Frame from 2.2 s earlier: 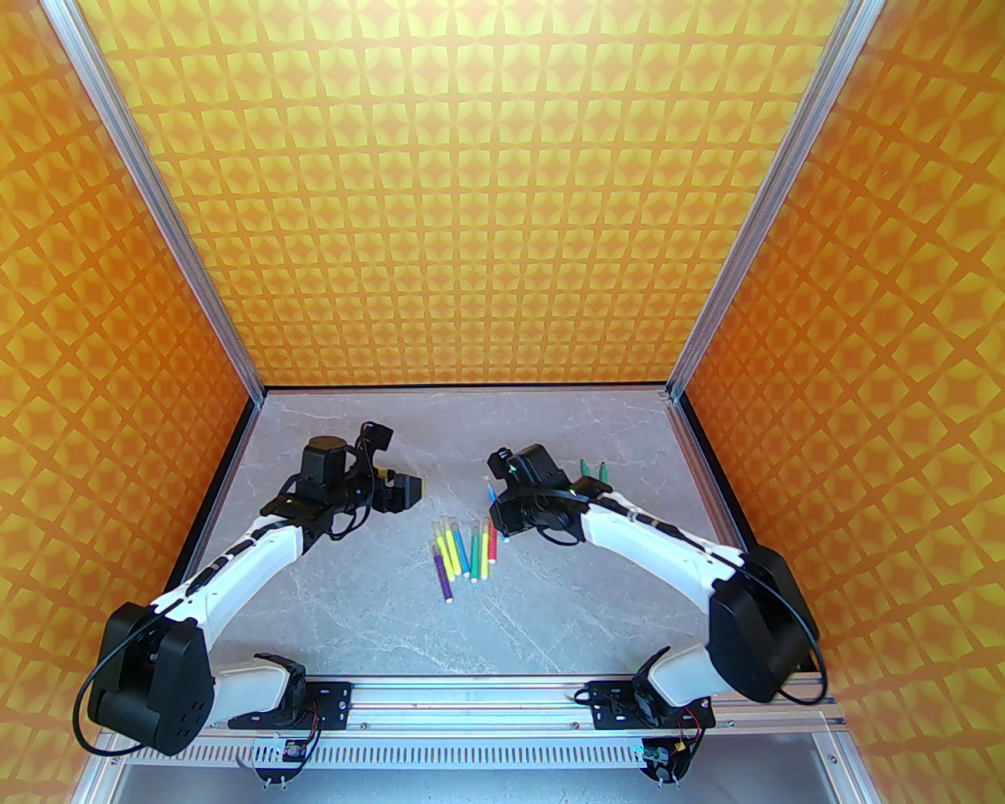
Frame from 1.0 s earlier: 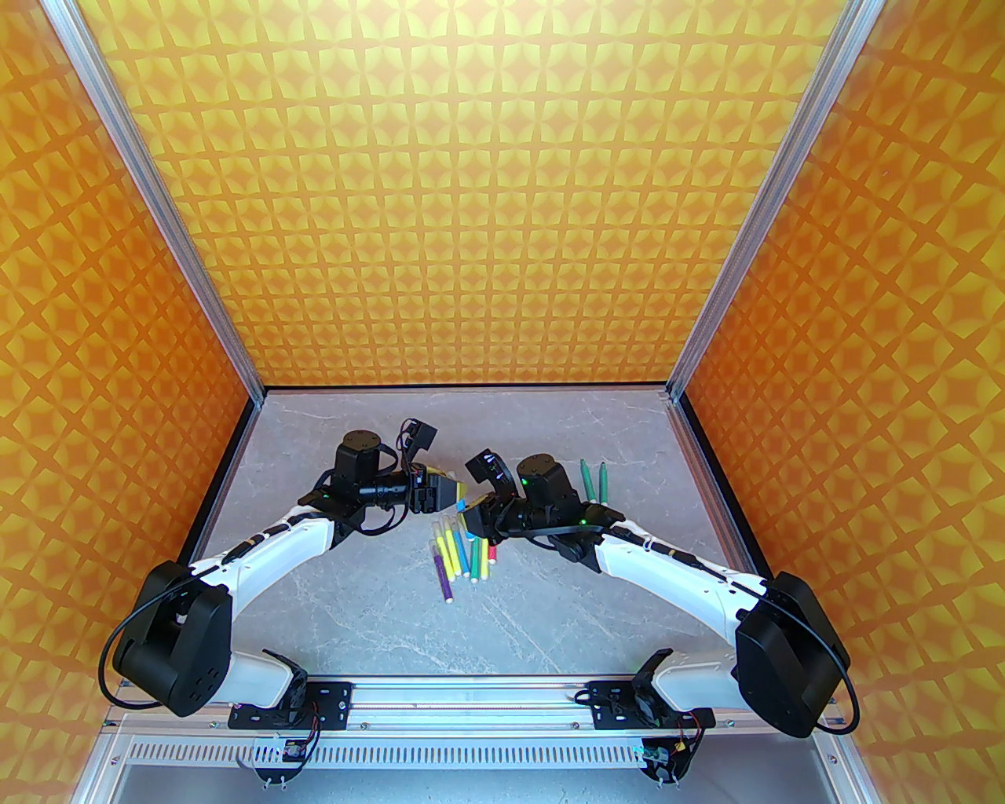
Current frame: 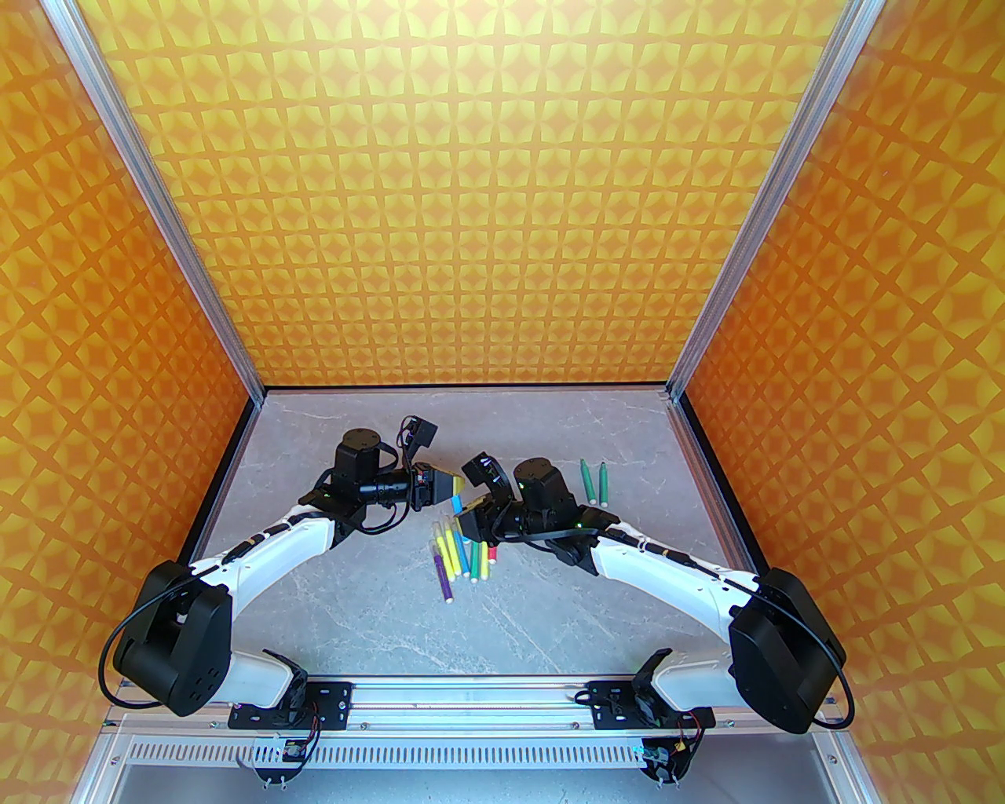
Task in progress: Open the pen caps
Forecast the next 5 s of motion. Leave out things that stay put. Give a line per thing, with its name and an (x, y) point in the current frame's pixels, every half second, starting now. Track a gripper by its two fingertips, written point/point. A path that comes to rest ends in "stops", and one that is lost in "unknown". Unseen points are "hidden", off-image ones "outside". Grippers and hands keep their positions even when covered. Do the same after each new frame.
blue pen: (460, 512) (463, 511) (474, 520) (487, 534) hidden hidden (620, 484) stops
left gripper: (462, 485)/(458, 484) (464, 483)/(461, 481) (466, 468)/(463, 467) (450, 452)/(447, 452) (412, 464)/(409, 463) (379, 474)/(376, 472) (368, 479)/(365, 478) (362, 483)/(359, 482) (359, 486)/(355, 484) (358, 487)/(351, 485) (359, 483)/(340, 481)
right gripper: (455, 520)/(465, 515) (456, 521)/(467, 516) (469, 531)/(478, 526) (502, 535)/(511, 531) (551, 509)/(559, 506) (597, 486)/(603, 485) (615, 480)/(623, 480) stops

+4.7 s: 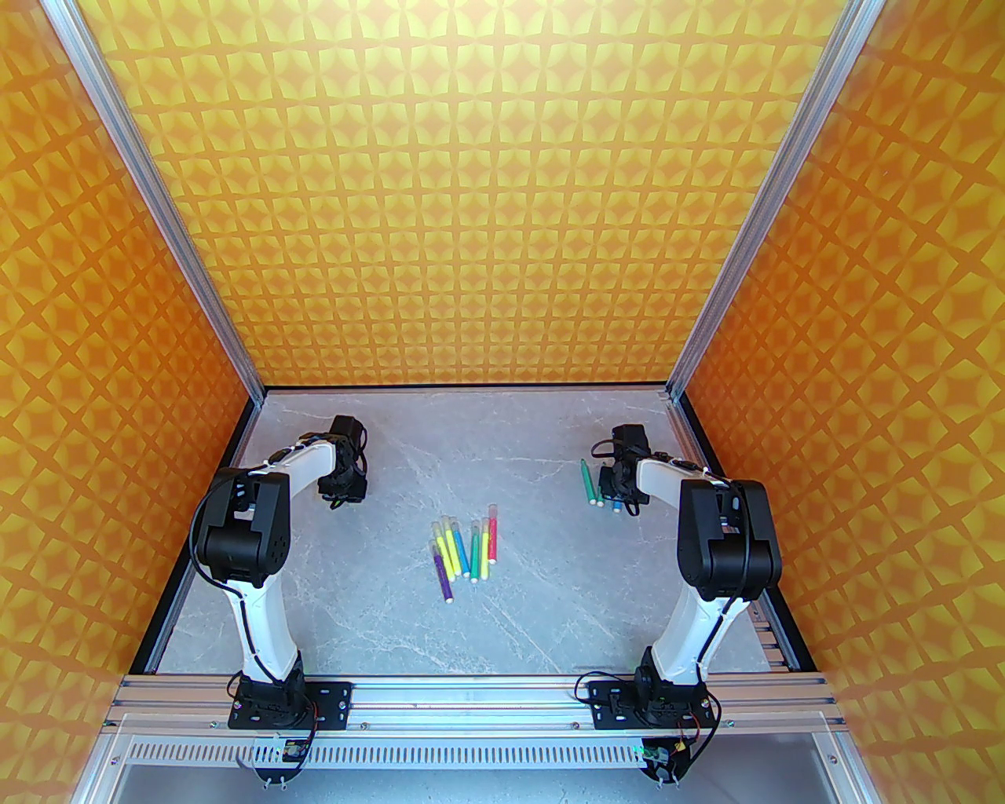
pink pen: (493, 537) (493, 537) (493, 537) (493, 537) (493, 537) (493, 537) (496, 536) (498, 534) (495, 526) (484, 515) (472, 504)
clear cap of pink pen: (493, 512) (493, 512) (493, 512) (493, 512) hidden hidden hidden hidden hidden hidden (462, 478)
left gripper: (358, 487)/(349, 485) (365, 483)/(342, 480) (391, 490)/(364, 484) (407, 496)/(382, 488) (404, 498)/(380, 490) (402, 495)/(378, 487) (402, 494)/(378, 486) (402, 493)/(378, 485) (409, 493)/(386, 484) (428, 492)/(404, 481) (448, 489)/(425, 477)
right gripper: (608, 487)/(627, 487) (603, 481)/(624, 480) (572, 474)/(594, 470) (520, 518)/(539, 509) (488, 532)/(506, 524) (487, 532)/(502, 526) (490, 532)/(501, 528) (492, 531)/(502, 528) (489, 526)/(499, 523) (480, 518)/(488, 514) (470, 511)/(477, 506)

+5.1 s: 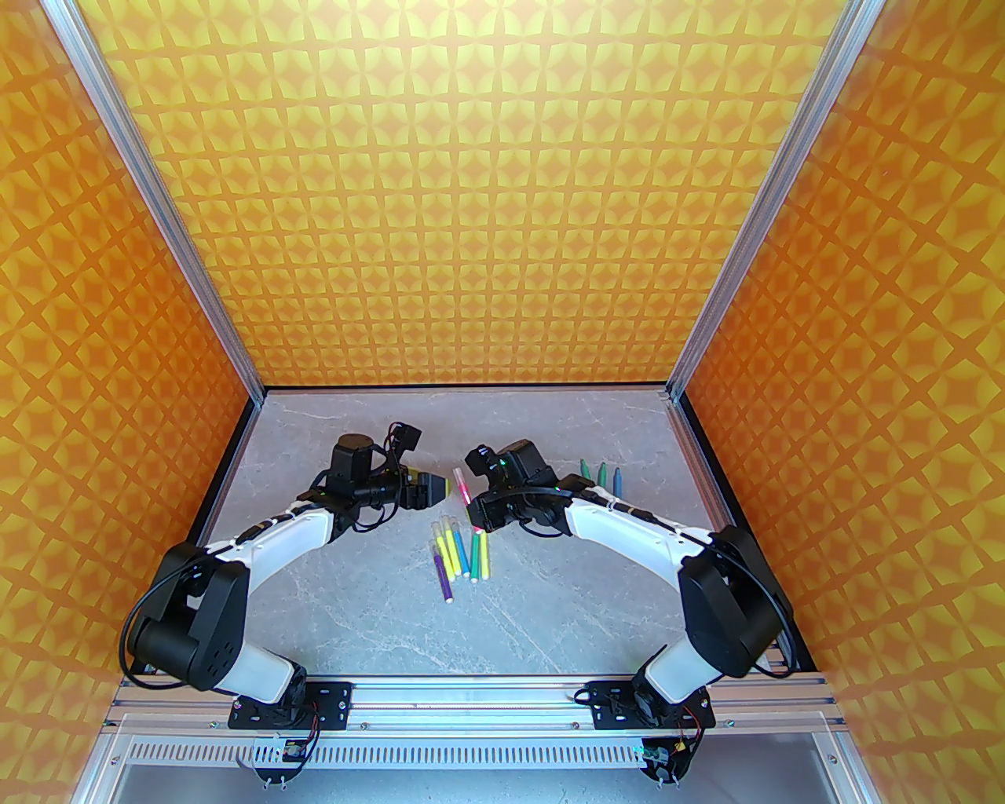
pink pen: (468, 502) (463, 504) (463, 504) (463, 504) (465, 504) (465, 502) (473, 512) (491, 533) (516, 519) (543, 496) (556, 484)
left gripper: (452, 487)/(430, 476) (458, 481)/(446, 473) (460, 479)/(455, 476) (462, 479)/(458, 477) (462, 479)/(458, 477) (462, 477)/(458, 476) (468, 487)/(465, 485) (451, 463)/(448, 463) (420, 473)/(417, 472) (386, 491)/(383, 490) (375, 495)/(371, 494)
right gripper: (466, 510)/(474, 506) (462, 510)/(470, 506) (463, 510)/(470, 506) (463, 514)/(470, 509) (460, 512)/(470, 507) (457, 510)/(468, 506) (470, 523)/(479, 517) (488, 543)/(496, 536) (512, 525)/(520, 521) (539, 498)/(546, 496) (552, 485)/(560, 483)

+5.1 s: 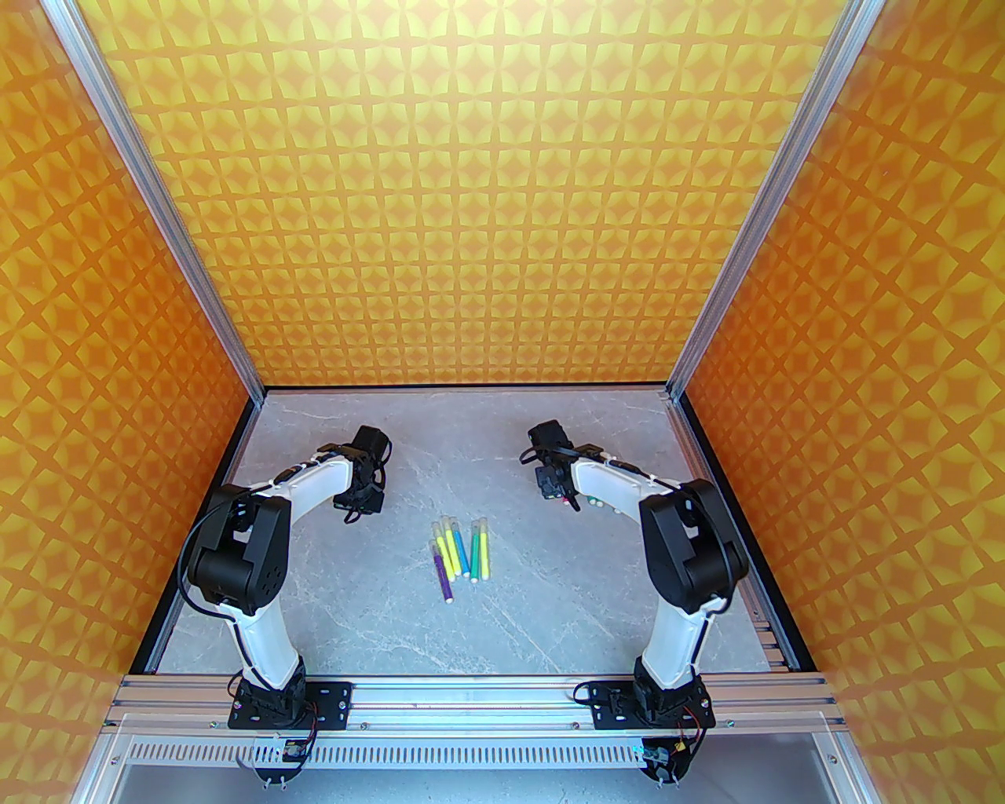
pink pen: (559, 482) (567, 482) (570, 484) (573, 486) (576, 488) (576, 488) hidden hidden (578, 490) stops
left gripper: (372, 496)/(369, 495) (367, 496)/(364, 495) (367, 496)/(363, 495) (367, 496)/(362, 495) (370, 496)/(356, 494) (375, 495)/(354, 491) (382, 492)/(359, 487) (390, 489)/(365, 483) (397, 495)/(372, 487) stops
right gripper: (554, 482)/(562, 481) (562, 482)/(570, 481) (565, 483)/(573, 482) (567, 485)/(577, 483) (565, 486)/(580, 483) (558, 489)/(579, 484) (549, 494)/(569, 489) (539, 500)/(559, 494) (510, 525)/(529, 518) (484, 544)/(502, 537) (475, 550)/(492, 543)

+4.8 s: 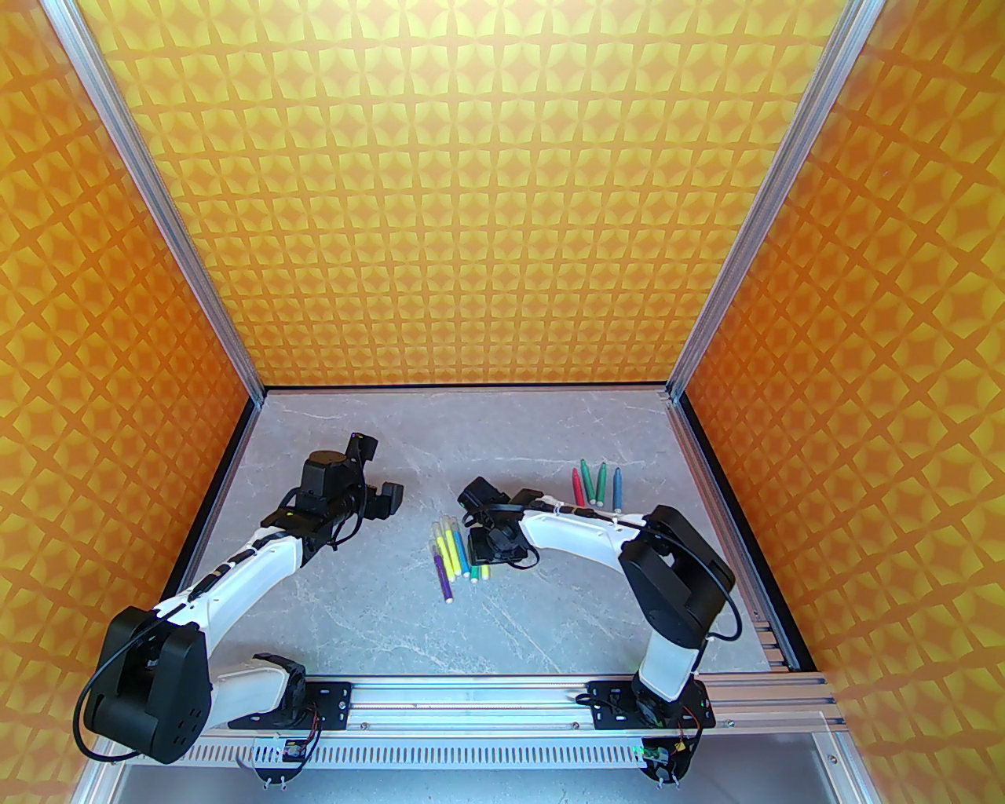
yellow pen: (484, 551) (484, 551) (485, 551) (488, 550) (482, 540) (461, 519) (444, 503) stops
left gripper: (402, 495)/(377, 487) (402, 495)/(377, 487) (402, 495)/(377, 487) (404, 495)/(378, 488) (411, 494)/(388, 485) (425, 488)/(408, 477) (437, 483)/(425, 471) (437, 482)/(429, 473) stops
right gripper: (474, 550)/(492, 543) (476, 550)/(492, 543) (478, 547)/(489, 543) (481, 545)/(491, 542) (476, 537)/(485, 534) (457, 521)/(465, 517) (441, 509)/(449, 504) (438, 510)/(446, 505) (435, 512)/(444, 508) stops

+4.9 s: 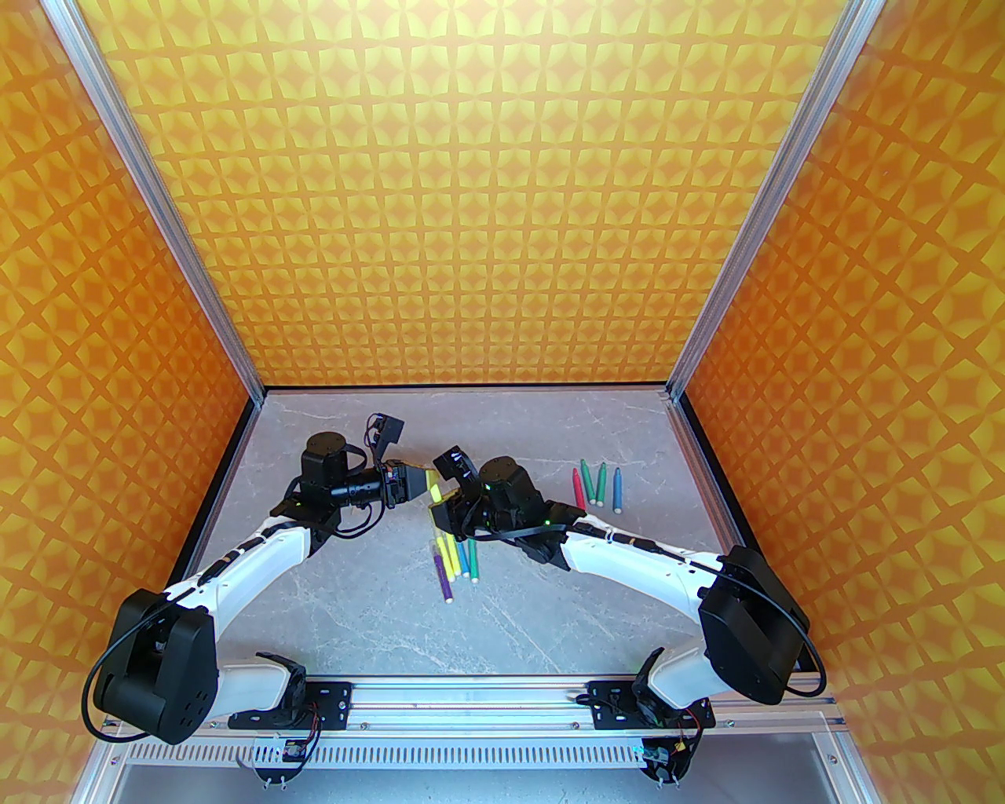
yellow pen: (441, 506) (458, 530) (477, 543) (499, 517) hidden (554, 488) (560, 492) stops
clear cap of yellow pen: (430, 479) (431, 468) (428, 460) (415, 460) hidden hidden hidden hidden hidden hidden hidden
left gripper: (437, 479)/(433, 477) (437, 467)/(433, 466) (432, 457)/(429, 457) (410, 464)/(407, 464) (385, 487)/(382, 485) (377, 487)/(374, 485) (375, 492)/(372, 490) (375, 493)/(372, 491) (377, 495)/(370, 492) (381, 496)/(365, 492) (387, 497)/(363, 491)
right gripper: (430, 512)/(444, 507) (451, 539)/(464, 533) (473, 554)/(484, 548) (499, 522)/(509, 517) (527, 496)/(535, 493) (550, 488)/(557, 487) (556, 492)/(563, 490) (557, 493)/(564, 491) (555, 493)/(565, 491) (553, 494)/(569, 491) (544, 493)/(565, 490)

